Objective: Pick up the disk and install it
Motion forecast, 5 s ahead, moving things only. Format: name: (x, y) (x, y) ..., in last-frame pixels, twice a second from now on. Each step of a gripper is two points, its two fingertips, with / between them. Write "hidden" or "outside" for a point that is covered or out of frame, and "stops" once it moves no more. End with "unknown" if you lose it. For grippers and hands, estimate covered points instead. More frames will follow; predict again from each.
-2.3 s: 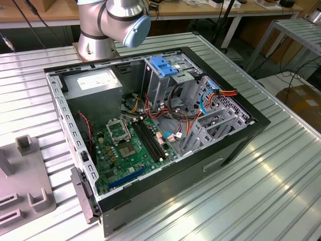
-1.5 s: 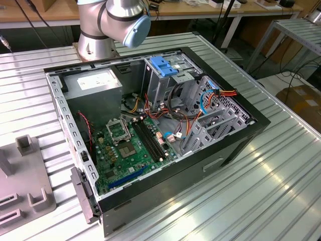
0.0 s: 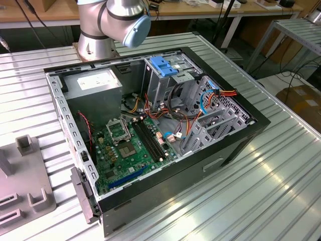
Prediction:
hard disk in blue caddy: hidden hidden hidden hidden hidden hidden hidden (3, 50) (7, 42) (11, 40) (15, 39)

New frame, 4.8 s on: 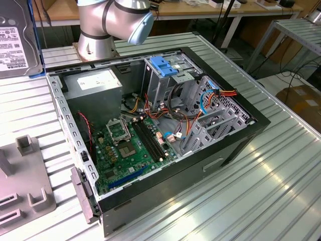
hard disk in blue caddy: (14, 39) (17, 39) (20, 39) (23, 38) (29, 38) (35, 39) (40, 41) (57, 42) (70, 41) (91, 41) (106, 40)
gripper: outside outside outside outside outside (3, 17)/(6, 29) (9, 20)/(12, 31) (32, 21)/(37, 31) (52, 21)/(57, 31) (74, 21)/(80, 31) (89, 21)/(95, 30)

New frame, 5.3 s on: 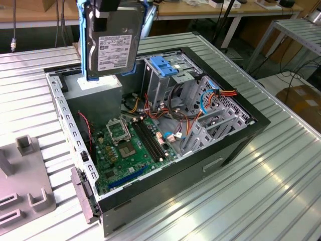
hard disk in blue caddy: (113, 40) (119, 40) (123, 39) (123, 40) (124, 41) (124, 41) (125, 42) (128, 43) (131, 44) (133, 46) (134, 47)
gripper: (97, 21)/(103, 30) (104, 21)/(110, 30) (104, 21)/(111, 30) (105, 21)/(111, 30) (105, 22)/(111, 31) (106, 23)/(112, 33) (107, 25)/(114, 34) (110, 25)/(116, 35) (115, 26)/(121, 35) (117, 28)/(123, 38) (117, 29)/(125, 39)

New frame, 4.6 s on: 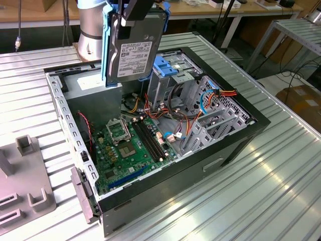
hard disk in blue caddy: (134, 46) (135, 47) (136, 49) (138, 51) (140, 54) (142, 57) (145, 58) (147, 60) (150, 61) (152, 62) (154, 62)
gripper: (117, 28)/(124, 38) (117, 30)/(125, 39) (119, 31)/(126, 41) (121, 34)/(129, 44) (123, 37)/(131, 47) (126, 40)/(134, 50) (129, 43)/(138, 54) (132, 45)/(141, 56) (135, 46)/(143, 56) stops

